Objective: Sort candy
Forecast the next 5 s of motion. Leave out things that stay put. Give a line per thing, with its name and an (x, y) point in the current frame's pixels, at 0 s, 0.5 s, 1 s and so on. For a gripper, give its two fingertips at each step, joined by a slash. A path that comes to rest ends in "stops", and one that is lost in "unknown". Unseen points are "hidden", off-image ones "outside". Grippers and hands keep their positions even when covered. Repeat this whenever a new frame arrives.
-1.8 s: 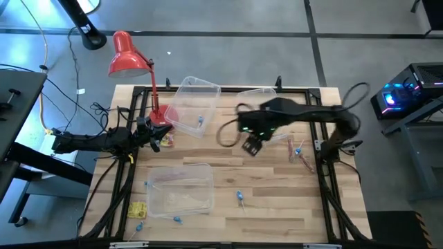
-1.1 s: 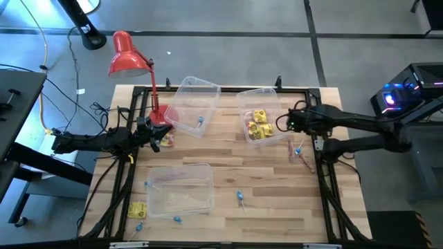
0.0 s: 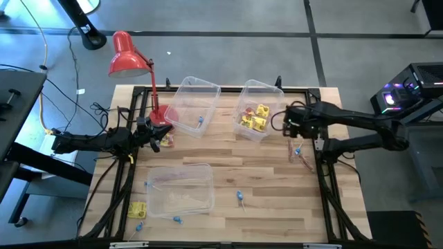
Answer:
blue lollipop: (298, 149) (298, 149) (293, 148) (293, 149) (294, 149) (294, 148) (281, 141) (251, 124) (222, 107) (202, 105) (199, 123)
robot's right gripper: (295, 137)/(305, 137) (294, 149)/(303, 148) (286, 148)/(295, 147) (294, 148)/(303, 146) (291, 147)/(299, 146) (292, 151)/(297, 151) (297, 144)/(297, 144) (272, 100)/(272, 100) (217, 100)/(217, 100) (195, 101)/(196, 101) (196, 104)/(201, 98)

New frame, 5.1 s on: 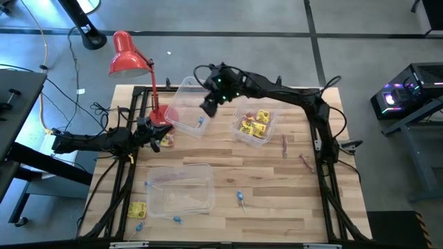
blue lollipop: (240, 198) (240, 198) (240, 198) (240, 198) hidden (240, 198) hidden (208, 109) (201, 101) (192, 105) (188, 122)
robot's right gripper: (200, 108)/(205, 101) (243, 147)/(247, 137) (254, 179)/(259, 169) (242, 187)/(247, 179) (237, 197)/(243, 190) (237, 201)/(244, 195) (241, 196)/(243, 195) (225, 142)/(226, 141) (194, 93)/(196, 92) (190, 96)/(196, 93) (189, 105)/(194, 100)

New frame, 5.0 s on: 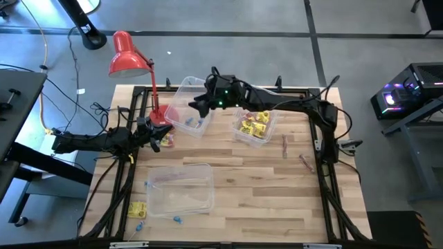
clear container with yellow candies: (257, 116) (257, 116) (259, 115) (263, 112) (271, 106) (276, 102) stops
clear container with blue lollipops: (193, 107) (193, 107) (193, 107) (193, 107) (193, 107) (193, 107) (195, 106) (196, 107) (196, 107) (205, 109) (214, 115)
robot's right gripper: (189, 105)/(194, 100) (219, 121)/(221, 118) (229, 131)/(229, 131) (246, 130)/(246, 130) (261, 122)/(261, 122) (200, 118)/(200, 118) (203, 116)/(203, 116) (220, 117)/(220, 117) (208, 122)/(208, 122) (208, 129)/(208, 129) (234, 130)/(234, 130)

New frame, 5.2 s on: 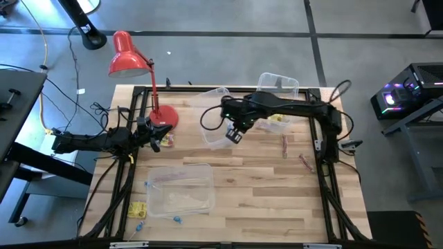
empty clear container: (180, 190) (180, 190) (180, 190) (180, 190) (180, 190) (180, 190) (185, 190) (208, 187) stops
robot's left gripper: (172, 126)/(172, 126) (172, 126)/(172, 126) (171, 125)/(171, 125) (166, 122)/(166, 122) (167, 181)/(167, 181) (145, 195)/(145, 195) (150, 196)/(150, 196) (171, 188)/(171, 188) (151, 184)/(152, 185) (146, 177)/(146, 185) (149, 179)/(149, 188)
robot's right gripper: (239, 128)/(239, 128) (212, 153)/(212, 153) (215, 164)/(215, 164) (217, 162)/(217, 162) (224, 139)/(224, 139) (230, 132)/(230, 132) (234, 131)/(234, 131) (241, 133)/(241, 133) (243, 132)/(243, 132) (243, 127)/(243, 127) (243, 127)/(243, 127)

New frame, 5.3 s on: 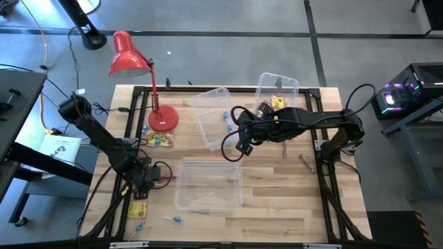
blue lollipop: hidden hidden (206, 120) (207, 131) (208, 138) stops
blue lollipop: (176, 219) (176, 219) (176, 219) (176, 219) (176, 219) (176, 219) (176, 219) (176, 219) (173, 218) (162, 209) (187, 150)
robot's left gripper: (149, 183)/(149, 185) (159, 184)/(159, 186) (198, 127)/(199, 129) (206, 118)/(210, 126) (168, 155)/(169, 164) (156, 196)/(154, 207) (172, 212)/(169, 222) (178, 215)/(175, 225) (178, 214)/(177, 220) (162, 208)/(162, 211) (184, 128)/(185, 131)
robot's right gripper: (243, 127)/(243, 127) (244, 126)/(244, 126) (244, 125)/(244, 125) (244, 123)/(244, 123) (244, 122)/(244, 122) (244, 119)/(244, 119) (246, 118)/(246, 118) stops

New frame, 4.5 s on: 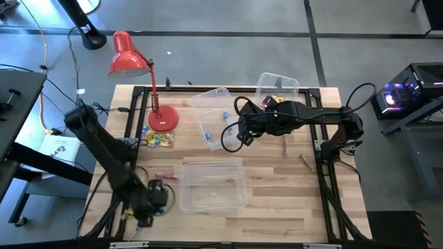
blue lollipop: (162, 209) (187, 150) (212, 120) (226, 125) (228, 125) (228, 125) (228, 125) (228, 125) (228, 125) hidden hidden
blue lollipop: (138, 228) (138, 228) (138, 228) (138, 228) (138, 228) hidden hidden hidden (164, 165) (188, 129) (208, 112)
robot's left gripper: (162, 208)/(162, 211) (184, 128)/(185, 131) (209, 114)/(211, 120) (190, 135)/(193, 144) (139, 193)/(144, 202) (135, 227)/(140, 236) (133, 224)/(140, 232) (137, 225)/(138, 227) (160, 190)/(160, 192) (185, 115)/(186, 117) (214, 108)/(216, 111)
robot's right gripper: (248, 118)/(248, 118) (248, 116)/(248, 116) (241, 114)/(241, 114) (242, 113)/(242, 113) (244, 112)/(244, 112) (245, 106)/(245, 106) (245, 106)/(245, 106) (245, 106)/(245, 106) (245, 106)/(245, 106) (237, 108)/(237, 108) (236, 105)/(236, 105)

